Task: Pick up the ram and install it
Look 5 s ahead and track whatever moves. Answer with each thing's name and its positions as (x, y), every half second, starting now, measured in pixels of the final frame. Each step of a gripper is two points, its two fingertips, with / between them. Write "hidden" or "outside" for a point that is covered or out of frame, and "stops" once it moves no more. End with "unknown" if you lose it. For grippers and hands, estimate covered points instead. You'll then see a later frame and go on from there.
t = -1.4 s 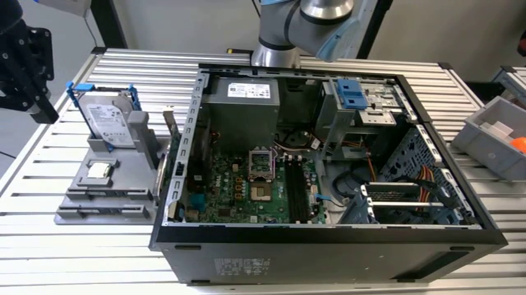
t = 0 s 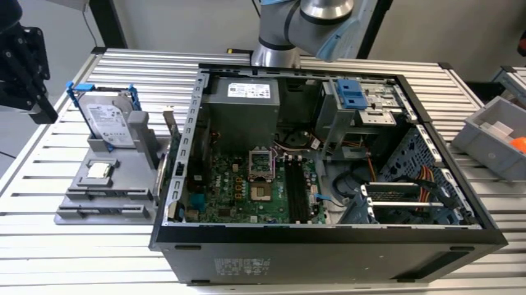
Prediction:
gripper: (48, 119)/(48, 119) (48, 119)/(48, 119) (48, 119)/(48, 119) (52, 96)/(34, 133) (54, 89)/(30, 137) (54, 89)/(30, 137) (55, 89)/(30, 138) (57, 90)/(29, 139) (60, 92)/(29, 141) stops

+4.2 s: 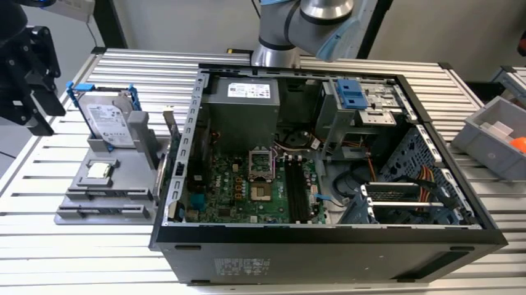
gripper: (60, 93)/(30, 141) (62, 94)/(31, 143) (62, 95)/(32, 144) (62, 95)/(32, 144) (64, 97)/(34, 145) (65, 99)/(36, 147) (67, 101)/(38, 149) (68, 102)/(39, 151) (69, 104)/(41, 152) (70, 106)/(42, 154) (71, 108)/(44, 156)

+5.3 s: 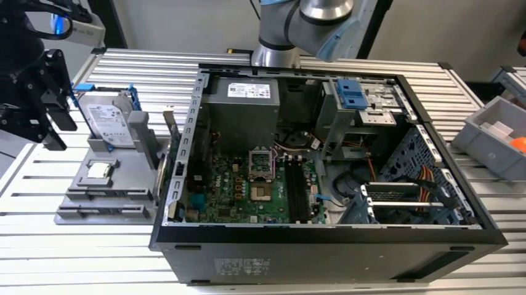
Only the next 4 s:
gripper: (72, 109)/(45, 157) (73, 111)/(46, 158) (74, 112)/(47, 160) (75, 114)/(49, 162) (76, 116)/(50, 163) (77, 118)/(52, 165) (78, 119)/(53, 167) stops

